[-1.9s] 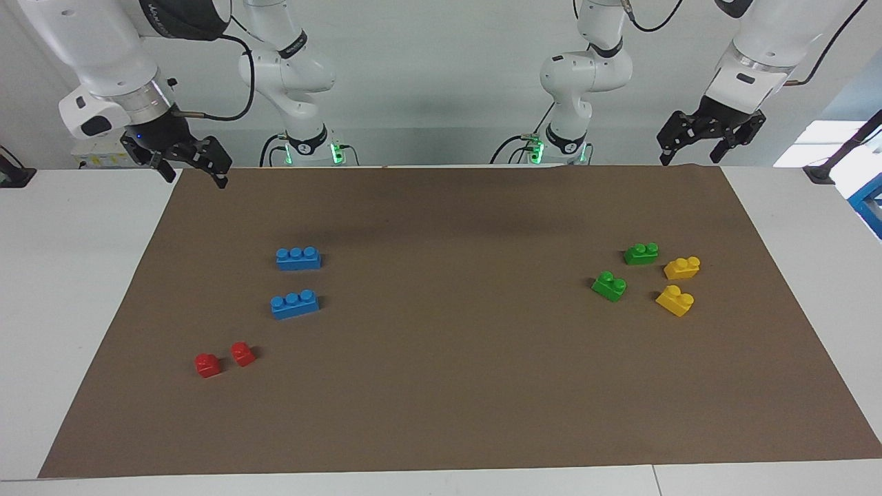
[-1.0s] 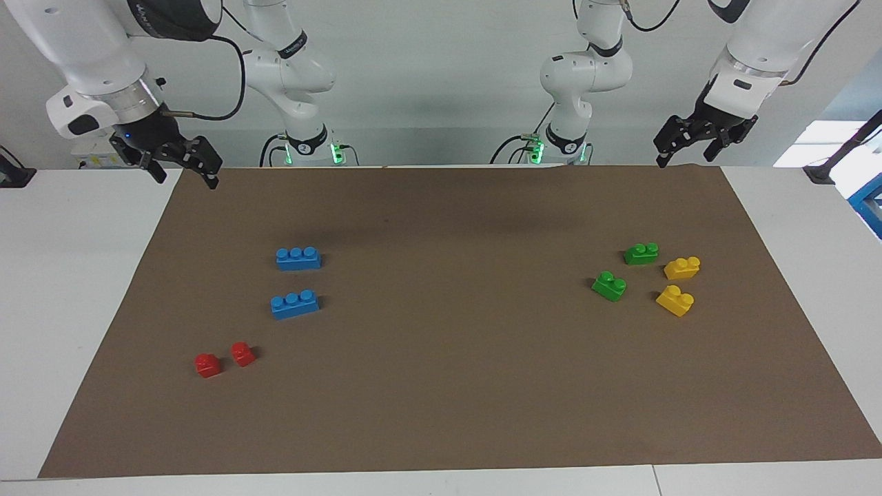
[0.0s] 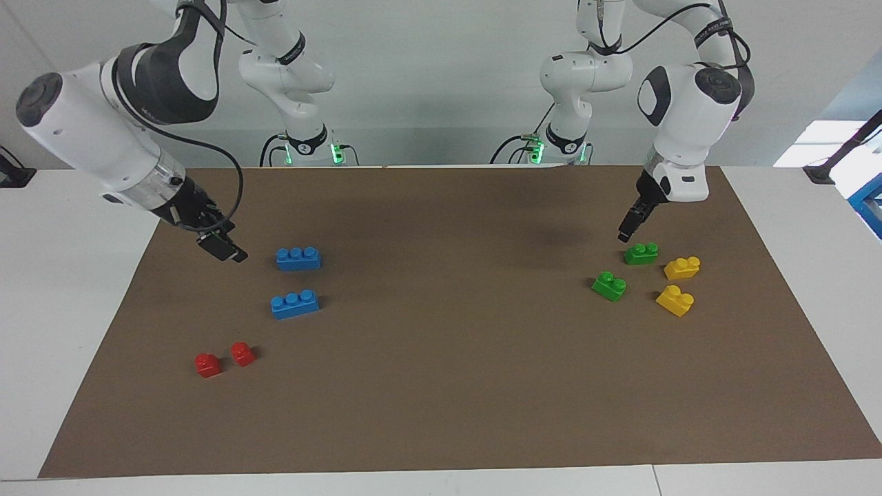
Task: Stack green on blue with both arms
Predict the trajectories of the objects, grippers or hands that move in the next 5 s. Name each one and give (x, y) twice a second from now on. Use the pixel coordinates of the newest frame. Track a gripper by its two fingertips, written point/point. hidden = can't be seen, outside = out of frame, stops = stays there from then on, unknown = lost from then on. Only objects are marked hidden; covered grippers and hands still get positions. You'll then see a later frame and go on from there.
blue brick: (295, 304) (295, 304) (295, 304) (295, 304) (295, 304) (298, 304) (304, 302) (381, 277) (433, 270) (448, 274) (453, 274)
green brick: (609, 287) (609, 287) (609, 287) (608, 286) (608, 285) (610, 283) (612, 284) (621, 270) (612, 251) (575, 240) (531, 242)
robot's left gripper: (626, 239)/(644, 217) (612, 277)/(625, 253) (613, 290)/(624, 265) (607, 295)/(619, 270) (613, 299)/(624, 275) (614, 297)/(620, 283) (617, 297)/(620, 288) (625, 288)/(629, 278) (621, 264)/(626, 253) (584, 252)/(587, 240) (541, 254)/(539, 242)
robot's right gripper: (231, 230)/(243, 257) (261, 261)/(267, 292) (267, 273)/(272, 304) (274, 287)/(278, 318) (280, 298)/(284, 328) (285, 303)/(289, 323) (295, 303)/(298, 314) (374, 267)/(376, 279) (430, 268)/(430, 281) (438, 273)/(438, 284) (444, 272)/(444, 283)

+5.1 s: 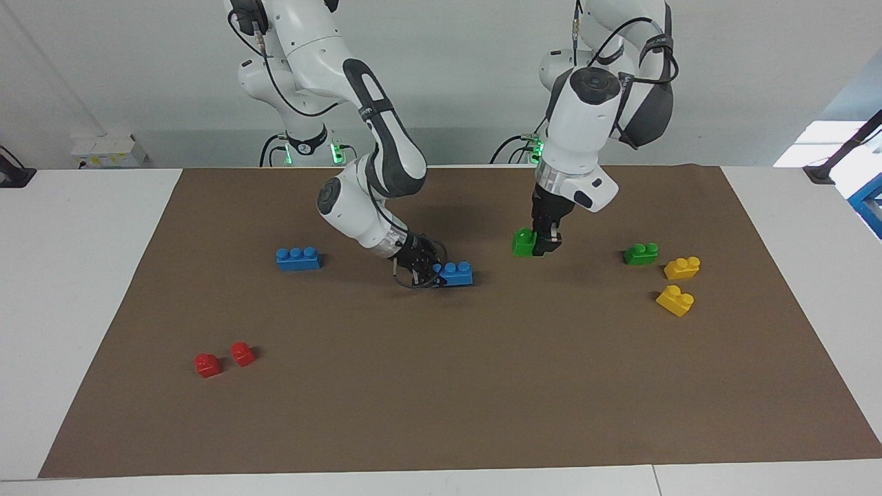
green brick: (526, 242) (482, 247) (470, 255) (465, 261) stops
robot's left gripper: (537, 255)/(534, 243) (493, 259)/(491, 247) (480, 265)/(479, 254) (473, 269)/(473, 258) (471, 272)/(470, 261) (472, 275)/(471, 263) (499, 278)/(499, 249) (549, 262)/(553, 232) (623, 233)/(637, 206) (666, 202)/(701, 189) (673, 181)/(711, 169)
robot's right gripper: (444, 272)/(444, 283) (449, 272)/(449, 283) (449, 272)/(450, 283) (449, 272)/(450, 283) (449, 272)/(450, 283) (450, 272)/(450, 283) (450, 268)/(452, 286) (448, 262)/(452, 288) (407, 263)/(413, 291) (334, 235)/(348, 264) (221, 197)/(258, 206)

